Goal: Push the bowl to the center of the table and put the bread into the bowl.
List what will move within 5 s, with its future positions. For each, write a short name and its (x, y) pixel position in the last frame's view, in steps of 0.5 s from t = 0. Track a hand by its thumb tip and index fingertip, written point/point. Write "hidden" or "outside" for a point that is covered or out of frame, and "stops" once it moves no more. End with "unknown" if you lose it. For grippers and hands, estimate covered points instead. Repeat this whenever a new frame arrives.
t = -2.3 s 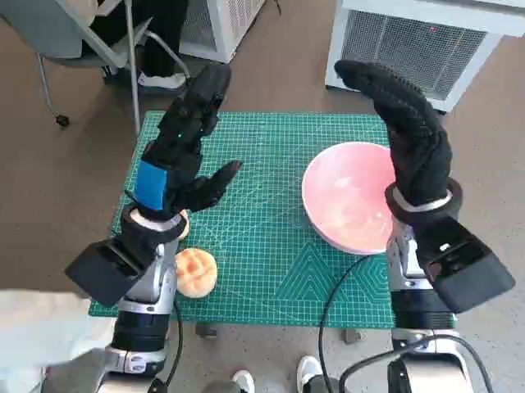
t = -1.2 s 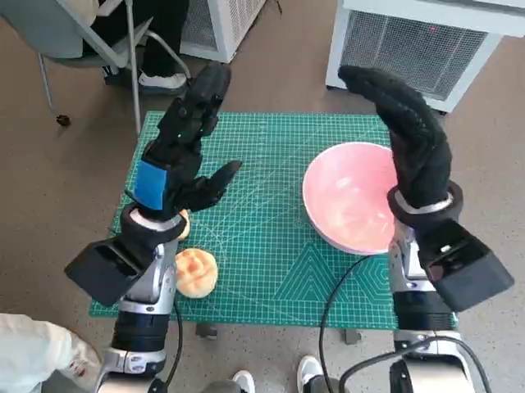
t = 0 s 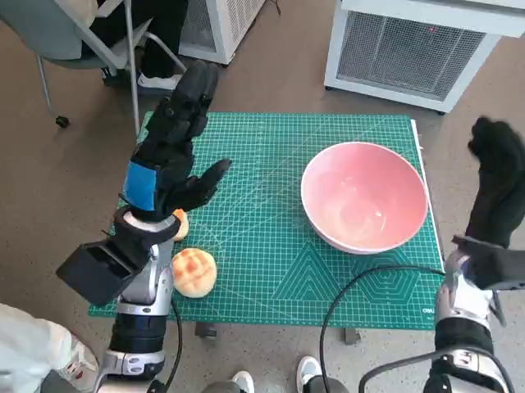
pink bowl: (365, 198) (365, 198) (356, 199) (332, 199) (310, 198) (301, 197) stops
hand on the left: (229, 161)/(210, 66) (224, 160)/(205, 66) (220, 159)/(199, 64) (213, 159)/(188, 66) (207, 164)/(180, 69) (195, 170)/(164, 78) (152, 180)/(140, 95) (140, 203)/(143, 128) (138, 228)/(154, 166) (144, 236)/(163, 186) (151, 241)/(171, 200)
hand on the right: (518, 156)/(482, 121) (484, 164)/(447, 146) (449, 162)/(414, 155) (419, 148)/(384, 146) (398, 134)/(362, 134) (389, 124)/(355, 127) (429, 90)/(371, 87) (444, 104)/(364, 74) (450, 133)/(349, 71) stops

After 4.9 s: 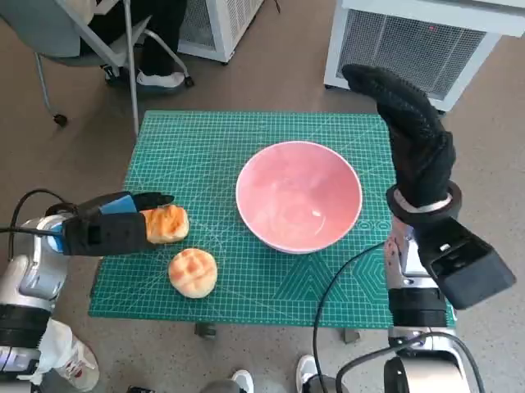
oblong ridged bread: (155, 224) (157, 225) (160, 224) (174, 183) (218, 142) (271, 150) (289, 175) (304, 201) (306, 208) stops
hand on the left: (151, 240)/(171, 199) (153, 244)/(173, 204) (157, 243)/(175, 202) (171, 204)/(188, 157) (212, 164)/(235, 115) (261, 172)/(294, 127) (268, 184)/(308, 139) (257, 193)/(304, 133) (220, 215)/(266, 146) (183, 254)/(224, 190) (177, 285)/(215, 229)
hand on the right: (448, 135)/(345, 70) (450, 138)/(347, 73) (453, 136)/(348, 71) (453, 136)/(348, 72) (454, 135)/(348, 72) (459, 138)/(350, 73) (466, 143)/(355, 75) (466, 144)/(355, 76) (464, 146)/(353, 79) (463, 146)/(352, 82) (463, 143)/(351, 84)

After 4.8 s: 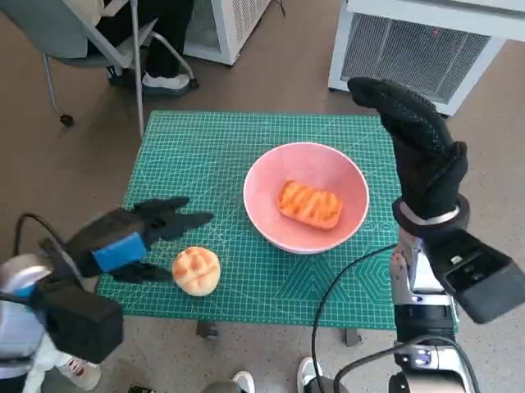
round checkered bun: (193, 273) (193, 273) (193, 272) (205, 245) (230, 183) (258, 139) (283, 171) (288, 212) (295, 222) stops
hand on the left: (172, 276)/(211, 216) (185, 292)/(222, 242) (194, 295)/(225, 256) (205, 268)/(232, 238) (231, 211)/(257, 179) (257, 168)/(289, 133) (282, 178)/(330, 128) (299, 172)/(347, 96) (295, 144)/(316, 40) (274, 128)/(265, 11) (254, 127)/(237, 14)
hand on the right: (462, 145)/(351, 84) (464, 141)/(350, 83) (465, 141)/(350, 81) (466, 142)/(350, 81) (465, 140)/(351, 81) (465, 141)/(352, 80) (471, 144)/(358, 79) (475, 141)/(362, 75) (488, 130)/(370, 59) (494, 105)/(370, 31) (488, 93)/(366, 21)

